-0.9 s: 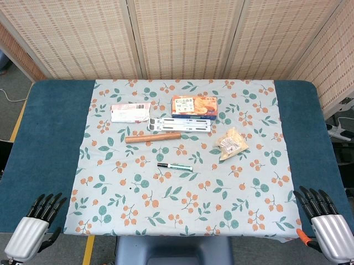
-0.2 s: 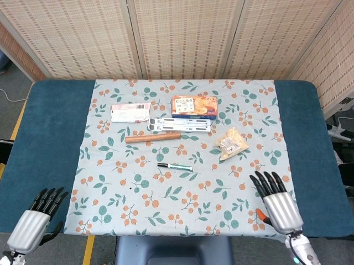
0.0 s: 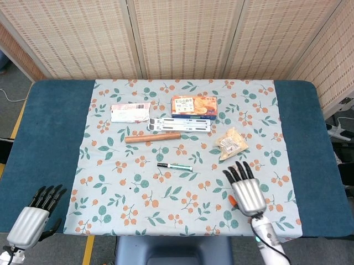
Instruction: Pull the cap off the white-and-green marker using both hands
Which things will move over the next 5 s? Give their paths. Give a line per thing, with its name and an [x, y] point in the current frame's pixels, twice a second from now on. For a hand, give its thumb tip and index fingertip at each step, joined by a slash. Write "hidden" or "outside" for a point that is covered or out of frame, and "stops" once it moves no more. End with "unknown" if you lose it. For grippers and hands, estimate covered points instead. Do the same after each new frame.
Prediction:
white-and-green marker: [178, 167] [178, 167] [178, 167] [178, 168] [178, 171] [177, 171] [175, 172] [173, 175] [171, 176] [168, 177] [165, 179]
black marker cap: [163, 165] [163, 165] [163, 165] [162, 166] [162, 170] [161, 168] [158, 170] [156, 173] [153, 174] [150, 175] [147, 177]
left robot hand: [60, 219]/[66, 189] [58, 215]/[63, 185] [56, 213]/[60, 183] [55, 212]/[59, 182] [54, 211]/[58, 181] [55, 211]/[59, 181] [73, 206]/[77, 177] [117, 191]/[124, 170] [136, 184]/[140, 167] [141, 182]/[143, 170] [145, 181]/[147, 173]
right robot hand: [230, 196]/[223, 171] [194, 177]/[191, 158] [184, 173]/[182, 157] [182, 172]/[180, 160] [181, 174]/[179, 164] [180, 174]/[177, 167] [177, 175]/[175, 167] [176, 177]/[174, 169] [174, 179]/[172, 170] [172, 181]/[169, 171] [170, 183]/[166, 173]

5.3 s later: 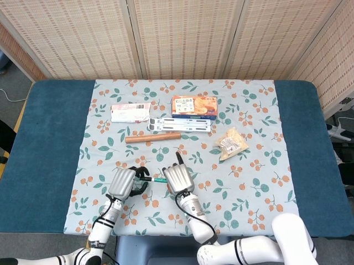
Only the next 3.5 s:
white-and-green marker: [164, 181] [164, 181] [164, 181] [165, 180] [167, 178] [173, 175] [180, 174] [180, 174]
black marker cap: [145, 179] [146, 179] [146, 180] [147, 179] [146, 176] [141, 173] [139, 171] [147, 167]
left robot hand: [147, 182]/[148, 175] [146, 183]/[148, 174] [147, 182]/[148, 177] [147, 181]/[148, 177] [147, 178]/[147, 174] [142, 176]/[141, 171] [135, 176]/[136, 166] [132, 180]/[134, 155]
right robot hand: [168, 184]/[164, 174] [168, 184]/[165, 174] [168, 184]/[165, 175] [168, 184]/[165, 175] [171, 182]/[167, 173] [179, 180]/[175, 170] [186, 178]/[182, 167] [188, 179]/[181, 161]

